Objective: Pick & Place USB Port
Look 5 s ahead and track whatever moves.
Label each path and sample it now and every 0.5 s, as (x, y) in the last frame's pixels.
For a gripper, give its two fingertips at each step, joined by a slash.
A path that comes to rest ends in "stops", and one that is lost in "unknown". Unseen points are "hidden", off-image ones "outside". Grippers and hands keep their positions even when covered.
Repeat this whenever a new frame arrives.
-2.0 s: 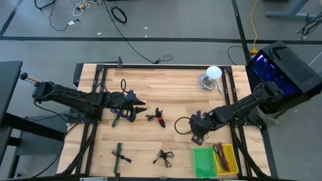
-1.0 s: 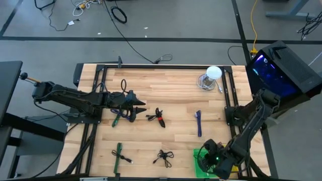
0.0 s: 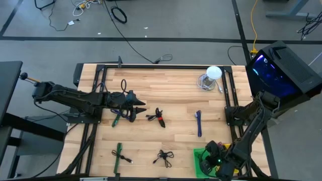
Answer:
blue bundled cable: (199, 123) (199, 123) (199, 123) (199, 123) (199, 123) (199, 122) (214, 135) (225, 146) (226, 152) (224, 154) (222, 157)
robot's right gripper: (204, 160)/(206, 159) (202, 138)/(204, 136) (196, 131)/(201, 127) (194, 126)/(200, 123) (199, 125)/(200, 124) (201, 126)/(201, 126) (216, 141)/(216, 141) (230, 152)/(230, 152) (233, 167)/(233, 167) (228, 163)/(229, 163) (227, 161)/(227, 161)

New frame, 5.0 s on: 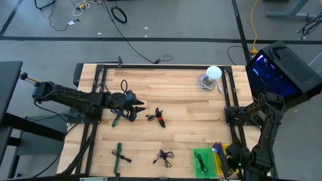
purple bundled cable: (122, 115) (122, 115) (122, 115) (122, 115) (122, 115) (122, 115) (124, 115) (137, 108) (144, 94) (143, 94) (147, 97)
robot's left gripper: (144, 104)/(146, 109) (144, 104)/(146, 109) (144, 104)/(146, 109) (141, 110)/(142, 114) (129, 119)/(128, 124) (125, 113)/(125, 119) (124, 114)/(125, 117) (136, 107)/(136, 107) (144, 92)/(144, 93) (147, 92)/(147, 93) (153, 95)/(153, 96)
robot's right gripper: (227, 161)/(227, 161) (227, 162)/(229, 160) (222, 153)/(226, 150) (194, 124)/(197, 120) (178, 106)/(182, 102) (169, 107)/(171, 102) (167, 107)/(169, 103) (166, 107)/(168, 103) (153, 98)/(156, 93) (151, 98)/(152, 92) (150, 96)/(151, 91)

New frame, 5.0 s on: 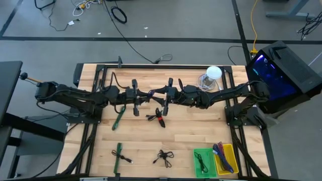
purple bundled cable: (147, 97) (148, 97) (165, 101) (190, 122) (203, 140) (213, 148) (223, 152) (226, 153) stops
robot's left gripper: (153, 95)/(153, 96) (153, 94)/(154, 98) (145, 85)/(147, 92) (143, 86)/(144, 92) stops
robot's right gripper: (150, 96)/(151, 91) (151, 91)/(151, 91) (166, 98)/(166, 98) (190, 121)/(190, 121) (205, 137)/(205, 137) (213, 145)/(213, 145) (226, 149)/(226, 149) (227, 149)/(227, 149) (224, 148)/(225, 147) (224, 146)/(227, 143) (211, 131)/(213, 128)

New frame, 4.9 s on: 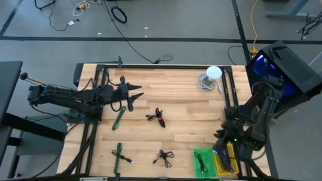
green bundled cable: (119, 118) (119, 118) (119, 118) (119, 118) (118, 119) (118, 119) (133, 113) (150, 106) (166, 99) (177, 106) (187, 116)
robot's left gripper: (142, 87)/(144, 93) (136, 94)/(138, 98) (118, 111)/(121, 113) (114, 115)/(118, 118) (118, 118)/(122, 122) (119, 120)/(120, 120) (139, 109)/(139, 109) (163, 103)/(163, 104) (167, 99)/(167, 100) (171, 99)/(171, 100) (158, 91)/(158, 93)
robot's right gripper: (214, 134)/(216, 132) (195, 111)/(197, 108) (183, 97)/(186, 94) (180, 100)/(182, 97) (179, 101)/(181, 98) (179, 102)/(181, 98) (178, 102)/(180, 98) (171, 105)/(172, 99) (171, 105)/(171, 96) (170, 98)/(170, 97) (178, 102)/(178, 101)

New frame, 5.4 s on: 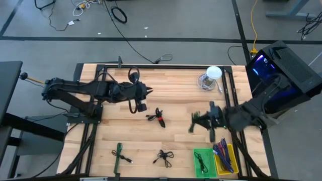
green bundled cable: (194, 123) (211, 144) (225, 158) stops
robot's left gripper: (152, 89)/(152, 91) (150, 88)/(151, 90) (150, 89)/(150, 90) (150, 90)/(151, 92) (150, 91)/(151, 93) (149, 91)/(149, 93) (148, 91)/(149, 93) (148, 91)/(148, 92) (139, 87)/(139, 89) (129, 86)/(130, 87) (142, 100)/(142, 101)
robot's right gripper: (192, 120)/(192, 120) (208, 141)/(208, 141) (224, 156)/(224, 156) (222, 156)/(222, 156) (223, 151)/(224, 151) (223, 152)/(224, 151) (222, 149)/(224, 146) (209, 137)/(212, 134) (182, 128)/(184, 124) (165, 125)/(166, 121) (162, 122)/(163, 117)

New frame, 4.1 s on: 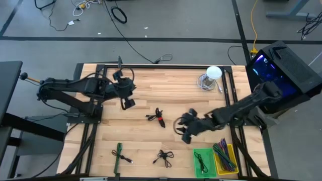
robot's left gripper: (135, 86)/(136, 87) (129, 88)/(129, 89) (144, 102)/(145, 104) (155, 106)/(155, 108) (156, 108)/(157, 114) (161, 110)/(161, 113) (161, 109)/(162, 113) (160, 106)/(161, 111) (161, 107)/(162, 112) (163, 110)/(164, 111) (161, 107)/(161, 107)
robot's right gripper: (177, 129)/(178, 124) (164, 124)/(165, 120) (162, 121)/(163, 116) stops

